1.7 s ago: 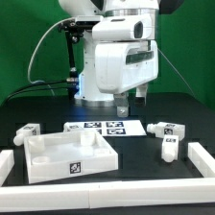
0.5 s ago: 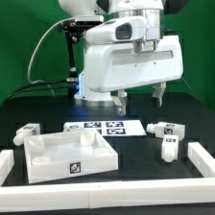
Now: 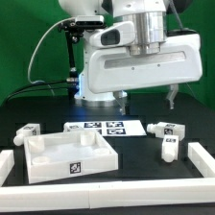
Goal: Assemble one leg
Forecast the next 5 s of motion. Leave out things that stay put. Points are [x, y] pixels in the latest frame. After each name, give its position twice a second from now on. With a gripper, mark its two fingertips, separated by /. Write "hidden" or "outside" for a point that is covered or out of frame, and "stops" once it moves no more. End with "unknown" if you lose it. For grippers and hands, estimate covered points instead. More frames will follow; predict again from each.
white table leg: [170, 148] [170, 148] [170, 148] [170, 148] [170, 148] [170, 148] [175, 149] [175, 149] [174, 148] [170, 148] [168, 149]
gripper: [131, 114]/[166, 110] [145, 118]/[180, 116] [167, 132]/[200, 130] [158, 134]/[191, 133] [154, 140]/[186, 140] [159, 140]/[181, 140] [169, 140]/[171, 140] [172, 138]/[172, 138] [172, 137]/[193, 137] [163, 138]/[195, 137] [154, 145]/[186, 144]

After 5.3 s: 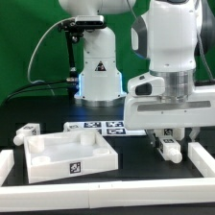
white table leg: [169, 149] [174, 149] [150, 129] [142, 125] [127, 131] [124, 133] stops
gripper: [158, 147]/[189, 145] [166, 147]/[180, 146] [138, 124]/[151, 123] [138, 124]/[150, 124] [116, 132]/[128, 131] [112, 129]/[133, 128] [94, 109]/[122, 107] [80, 117]/[112, 114] [70, 124]/[101, 120] [28, 138]/[60, 133] [23, 144]/[55, 138]

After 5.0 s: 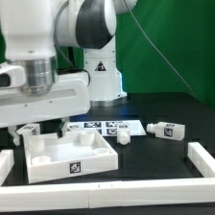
white square tabletop: [69, 155] [73, 154] [77, 153] [81, 152] [113, 157] [144, 162] [159, 165] stops
gripper: [23, 144]/[55, 138] [19, 154]/[53, 147] [22, 156]/[51, 151] [35, 154]/[39, 153] [46, 156]/[49, 156] [95, 161]/[98, 161] [110, 166]/[113, 166] [107, 166]/[115, 166] [100, 131]/[131, 130] [117, 115]/[150, 114] [162, 112]/[191, 111]

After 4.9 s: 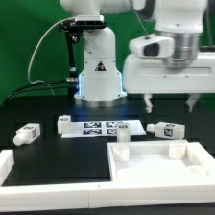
white table leg: [167, 131] [167, 131] [167, 131] [167, 131] [167, 131] [167, 131] [167, 131] [167, 126] [170, 119] [176, 108] [183, 98]
gripper: [152, 113]/[182, 112] [168, 112]/[193, 110] [184, 121]/[197, 115] [174, 120]/[188, 114] [169, 117]/[184, 113] [168, 125]/[184, 122] [169, 133]/[184, 129] [171, 132]/[179, 130] [167, 106]/[176, 105] [152, 94]/[163, 92] [174, 94]/[189, 90]

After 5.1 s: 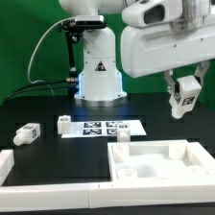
white table leg: [184, 96] [181, 101] [183, 107] [187, 114] [191, 123] [195, 132] [197, 142] [199, 149] [198, 152] [197, 153] [195, 153]
gripper: [177, 91]/[193, 87] [170, 93]/[186, 90] [174, 95]/[190, 93] [179, 106]/[196, 105] [181, 109]/[198, 108] [186, 119]/[203, 118] [189, 130]/[205, 128] [190, 136]/[206, 134] [189, 140]/[206, 139] [180, 142]/outside [177, 143]/[213, 136]

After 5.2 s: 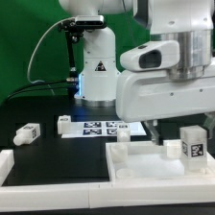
gripper: [164, 144]/[202, 138] [172, 144]/[198, 142] [177, 143]/[196, 144] [195, 143]/[211, 147] [198, 143]/[209, 148] [187, 141]/outside [180, 145]/outside [190, 145]/[210, 144] [190, 144]/[208, 147] [191, 144]/[200, 148] [189, 141]/[208, 148]

